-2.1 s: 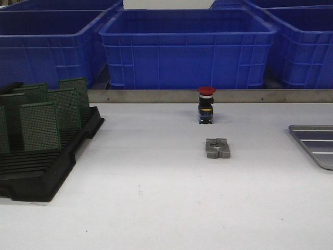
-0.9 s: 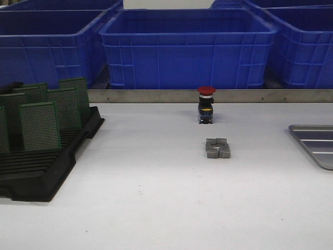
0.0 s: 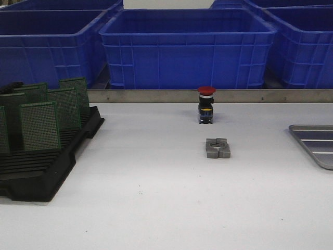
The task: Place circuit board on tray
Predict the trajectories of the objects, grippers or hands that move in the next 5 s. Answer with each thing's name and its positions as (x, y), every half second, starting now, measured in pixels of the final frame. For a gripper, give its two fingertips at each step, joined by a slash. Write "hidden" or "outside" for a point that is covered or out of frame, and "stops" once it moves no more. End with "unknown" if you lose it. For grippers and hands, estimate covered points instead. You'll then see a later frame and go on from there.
green perforated circuit board: (40, 127) (40, 127) (40, 127) (40, 127) (40, 127) (40, 127) (40, 127) (40, 127) (69, 94) (104, 52) (189, 36)
robot's left gripper: outside outside outside outside (20, 78)/(7, 102) (35, 107)/(20, 131) (44, 131)/(31, 154) (42, 136)/(37, 147) (41, 130)/(40, 131) (81, 71)/(81, 71) (197, 63)/(197, 63)

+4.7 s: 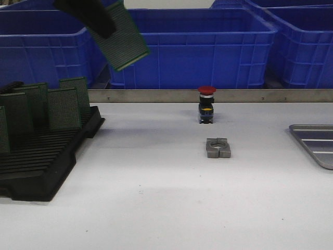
green perforated circuit board: (119, 36) (236, 36) (243, 37) (243, 37) (243, 38) (243, 38) (243, 39) (243, 42) (243, 42) (241, 44) (243, 39)
robot's left gripper: (120, 57)/(120, 58) (239, 70)/(239, 71) (248, 72)/(248, 72) (248, 72)/(248, 72) (248, 72)/(248, 72) (248, 73)/(248, 73) (248, 73)/(248, 73) (247, 76)/(248, 76) (247, 76)/(248, 76) (245, 78)/(246, 78) (242, 70)/(255, 83)
robot's right gripper: outside outside outside outside outside outside (265, 72)/(278, 68) (242, 50)/(254, 47) (231, 66)/(240, 64) (231, 64)/(232, 64) (231, 60)/(231, 60)

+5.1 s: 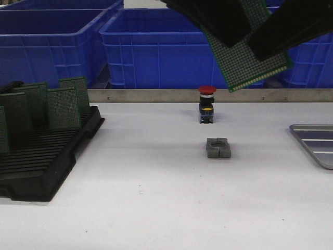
green perforated circuit board: (243, 38) (280, 66) (317, 95) (330, 120) (327, 135) (325, 143) (324, 146) stops
robot's left gripper: (241, 70)/(255, 83) (241, 70)/(255, 83) (241, 70)/(255, 83) (241, 70)/(255, 83) (241, 70)/(255, 83) (241, 70)/(255, 83) (241, 70)/(255, 83) (157, 42)/(155, 62) (53, 56)/(49, 75) (52, 71)/(43, 90) (66, 86)/(57, 105)
robot's right gripper: (234, 58)/(235, 58) outside outside (325, 129)/(326, 129) (323, 137)/(323, 137) (313, 128)/outside stops

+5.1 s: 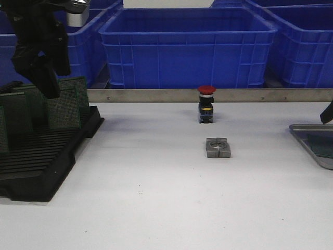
green perforated circuit board: (63, 109) (63, 109) (62, 109) (60, 109) (65, 91) (124, 77) (183, 62) (212, 57) (217, 58) stops
robot's left gripper: (66, 87)/(58, 106) (72, 111)/(64, 129) (69, 118)/(67, 122) (65, 124)/(64, 124) (71, 103)/(71, 104) (89, 85)/(89, 85) (182, 72)/(182, 72) (232, 82)/(232, 82) stops
robot's right gripper: (311, 126)/outside (311, 126)/outside (311, 126)/outside (311, 126)/outside (311, 126)/outside (311, 126)/outside (310, 125)/outside (306, 118)/(328, 139) (275, 58)/(282, 73) (263, 23)/(266, 29) (249, 37)/(250, 40)

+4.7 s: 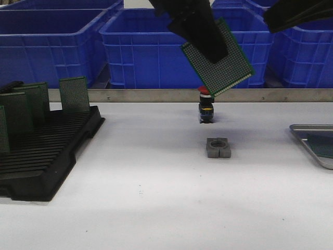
green perforated circuit board: (217, 58) (217, 58) (217, 58) (217, 58) (217, 58) (220, 67) (225, 82) (239, 91) (293, 84) (329, 108) (328, 131)
robot's left gripper: (232, 82)/(232, 82) (232, 82)/(232, 82) (232, 82)/(232, 82) (232, 82)/(232, 82) (232, 82)/(232, 82) (232, 82)/(232, 82) (230, 75)/(236, 90) stops
robot's right gripper: (252, 31)/(254, 34) (246, 40)/(247, 43) (229, 64)/(229, 67) (210, 81)/(211, 83) (210, 82)/(211, 82) (210, 84)/(210, 84) (210, 84)/(211, 84) (228, 85)/(228, 85) (296, 71)/(296, 71) outside outside

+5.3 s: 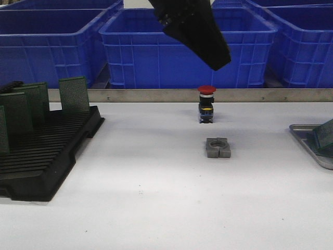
green perforated circuit board: (328, 134) (321, 144) stops
robot's left gripper: (229, 75)/(236, 91) (229, 75)/(236, 91) (229, 75)/(236, 90) outside outside outside outside outside outside outside outside
robot's right gripper: outside outside (332, 103)/outside (314, 21)/(332, 32) outside outside outside outside outside stops

